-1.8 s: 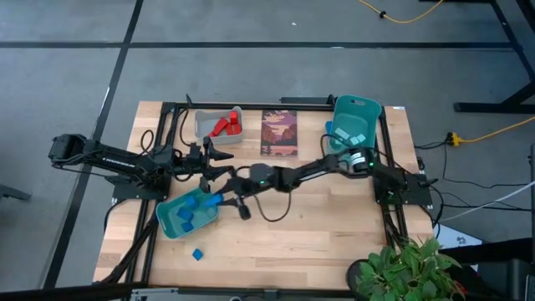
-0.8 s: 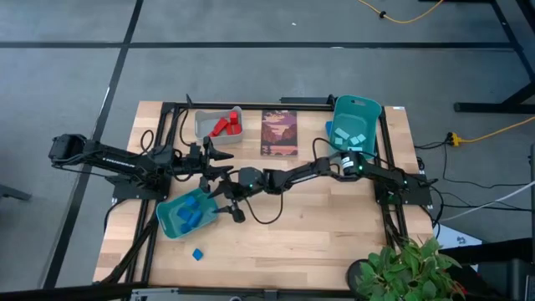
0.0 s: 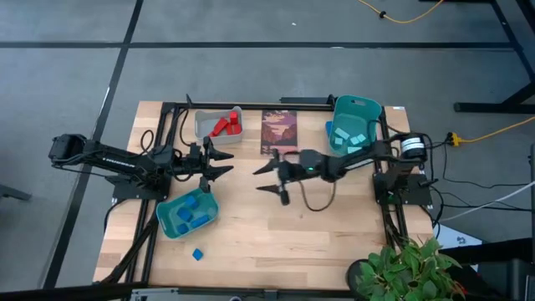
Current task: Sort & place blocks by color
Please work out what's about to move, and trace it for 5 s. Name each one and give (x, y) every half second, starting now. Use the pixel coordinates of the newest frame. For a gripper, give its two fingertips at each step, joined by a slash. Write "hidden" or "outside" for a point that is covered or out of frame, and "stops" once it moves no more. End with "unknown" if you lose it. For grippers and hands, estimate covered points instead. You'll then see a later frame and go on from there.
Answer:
robot's left gripper: (234, 157)/(234, 167) (234, 160)/(234, 170) (239, 170)/(239, 180) (226, 217)/(228, 226) (200, 256)/(207, 263) (193, 249)/(201, 256) stops
robot's right gripper: (254, 188)/(251, 174) (263, 177)/(261, 163) (262, 174)/(262, 160) (262, 170)/(262, 156) stops

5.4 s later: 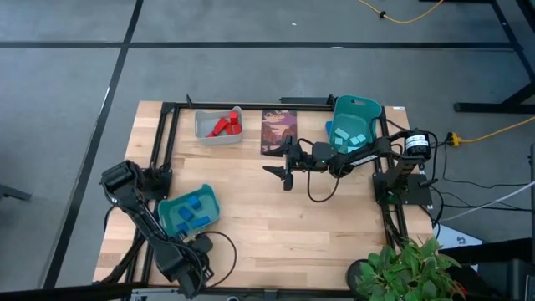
robot's left gripper: (197, 250)/(201, 256) (229, 219)/(232, 228) (210, 189)/(213, 196) (201, 205)/(204, 210) (201, 203)/(205, 211) (213, 193)/(216, 202) (239, 155)/(240, 162) stops
robot's right gripper: (262, 167)/(262, 154) (262, 167)/(262, 154) (262, 165)/(263, 153) (262, 164)/(263, 152) (262, 164)/(263, 152) (259, 161)/(261, 149) (256, 159)/(256, 146) (258, 161)/(258, 148) (276, 110)/(276, 110) (304, 110)/(305, 110) (324, 124)/(324, 124)

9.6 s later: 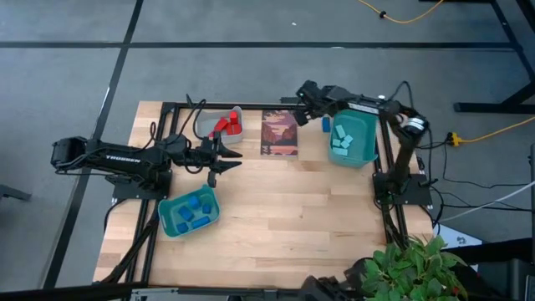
blue rectangular block: (326, 125) hidden hidden hidden hidden hidden (313, 125) stops
teal bin with mint blocks: (354, 132) (352, 132) (350, 131) (348, 132) (345, 140) (342, 148) (338, 156) (334, 160) stops
robot's right gripper: (313, 112)/(313, 112) (309, 127)/(309, 127) (342, 119)/(342, 119) (336, 138)/(336, 138) (336, 150)/(336, 150) (333, 165)/(333, 165) (318, 184)/(318, 184) (303, 145)/(303, 144) (313, 108)/(313, 108) (308, 118)/(313, 117) (306, 120)/(321, 117)

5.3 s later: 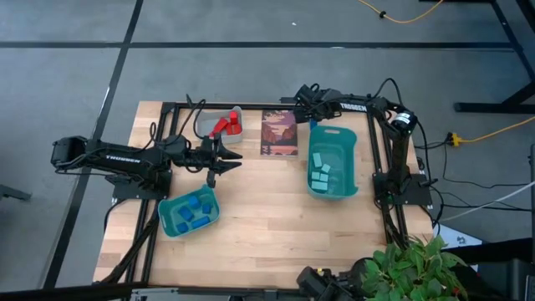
blue rectangular block: (313, 125) (313, 125) (313, 125) hidden hidden (299, 130) (282, 151) (266, 172) (238, 192) (206, 212) (205, 204)
robot's right gripper: (309, 117)/(322, 116) (305, 125)/(317, 123) (306, 125)/(315, 124) (311, 120)/(317, 118) (301, 105)/(307, 101) (293, 138)/(294, 132) (288, 151)/(288, 143) (269, 172)/(270, 165) (219, 204)/(218, 197) (203, 218)/(200, 210) (200, 205)/(200, 197)

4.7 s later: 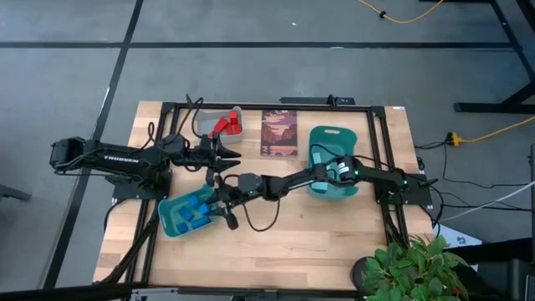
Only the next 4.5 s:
robot's left gripper: (241, 156)/(241, 162) (240, 152)/(240, 158) (240, 152)/(240, 158) (232, 150)/(231, 156) (231, 151)/(230, 157) (230, 156)/(229, 161) (231, 155)/(231, 155) (223, 163)/(223, 163) (210, 163)/(210, 163) (213, 166)/(213, 166)
robot's right gripper: (202, 215)/(200, 207) (201, 205)/(200, 198) (202, 211)/(200, 197) (222, 212)/(218, 199) (273, 183)/(272, 173) (297, 159)/(297, 155) (305, 155)/(305, 155) (305, 156)/(305, 156) (320, 159)/(320, 159) (339, 165)/(339, 165)

